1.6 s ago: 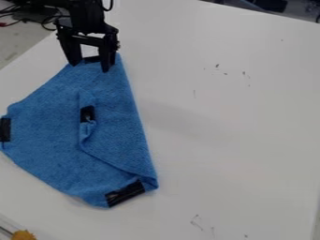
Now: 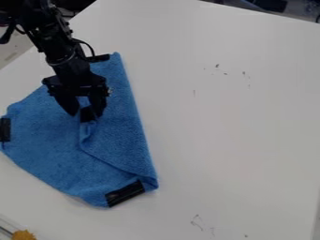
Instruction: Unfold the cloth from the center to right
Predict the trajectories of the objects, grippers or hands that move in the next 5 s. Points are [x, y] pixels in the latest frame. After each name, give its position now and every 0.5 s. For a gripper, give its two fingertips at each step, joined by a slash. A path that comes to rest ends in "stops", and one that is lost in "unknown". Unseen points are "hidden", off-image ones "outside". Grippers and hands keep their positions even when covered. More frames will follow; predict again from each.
blue cloth with black tape: [83, 133] [83, 133] [83, 135] [83, 135] [83, 135] [83, 135] [83, 135] [85, 135] [88, 135] [88, 134] [100, 132]
black robot gripper: [73, 115]/[98, 117] [81, 118]/[92, 119] [85, 114]/[91, 114] [98, 100]/[104, 99] [116, 98]/[125, 98] [114, 115]/[135, 115] [104, 123]/[134, 123] [106, 123]/[128, 123] [113, 124]/[121, 122] [128, 108]/[136, 106] [155, 102]/[166, 101]

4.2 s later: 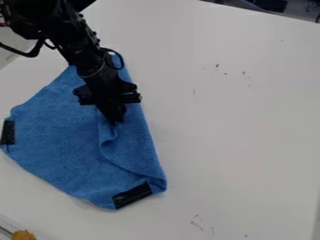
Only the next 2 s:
blue cloth with black tape: [88, 135] [91, 134] [106, 131] [120, 128] [135, 126]
black robot gripper: [113, 124]/[121, 122] [138, 103]/[147, 101] [166, 102]/[179, 102] [193, 101]/[211, 102] [220, 100]/[243, 102]

